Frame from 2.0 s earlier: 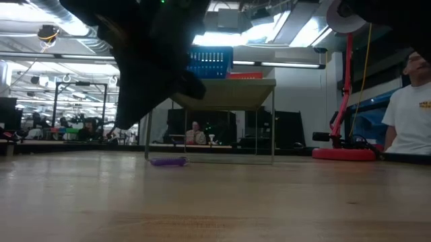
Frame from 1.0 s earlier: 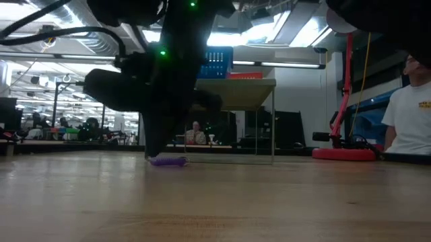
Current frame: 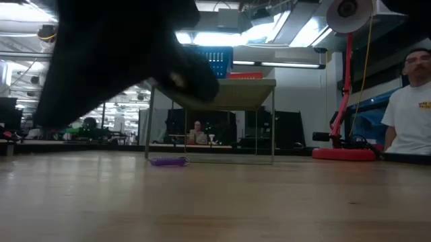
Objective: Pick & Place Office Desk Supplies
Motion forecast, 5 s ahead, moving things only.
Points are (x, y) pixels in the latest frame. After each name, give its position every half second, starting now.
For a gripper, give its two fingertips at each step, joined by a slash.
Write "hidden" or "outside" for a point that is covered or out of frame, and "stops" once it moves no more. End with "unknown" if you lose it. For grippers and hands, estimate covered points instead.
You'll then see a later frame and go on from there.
purple coiled keychain: (169, 161) (169, 161) (169, 161) (169, 161) (169, 161) (171, 161) (174, 160) (181, 162) hidden hidden hidden
right gripper: (36, 122)/(54, 128) (136, 114)/(141, 116) (142, 120)/(146, 121) (142, 140)/(147, 141) (142, 157)/(148, 158) (130, 143)/(135, 144) (150, 147)/(156, 148) (164, 162)/(170, 163) (172, 178)/(182, 181) (180, 181)/(191, 185) (179, 172)/(189, 174)

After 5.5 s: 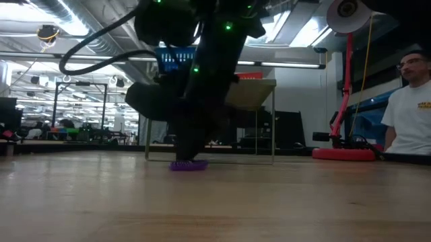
purple coiled keychain: (189, 165) (186, 167) (196, 183) (196, 183) (195, 182) (197, 182) (205, 182) (220, 184) (182, 77) (209, 36) (230, 20)
right gripper: (178, 163)/(187, 163) (166, 166)/(174, 167) (137, 186)/(149, 190) (162, 180)/(177, 185) (186, 174)/(206, 180) (207, 171)/(228, 177) (213, 180)/(227, 182) (215, 180)/(225, 182) (180, 58)/(188, 59) (206, 26)/(213, 26) (229, 15)/(235, 16)

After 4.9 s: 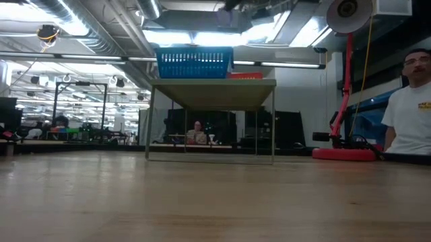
purple coiled keychain: (231, 3) (231, 54) hidden hidden hidden hidden hidden hidden hidden hidden hidden
right gripper: (226, 0)/(233, 0) (232, 47)/(237, 49) (233, 67)/(237, 68) (235, 73)/(243, 73) outside outside outside outside outside outside outside

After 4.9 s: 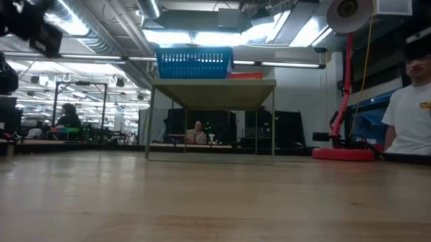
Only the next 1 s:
left gripper: (54, 3)/(61, 32) (57, 34)/(70, 47) (58, 37)/(72, 50)

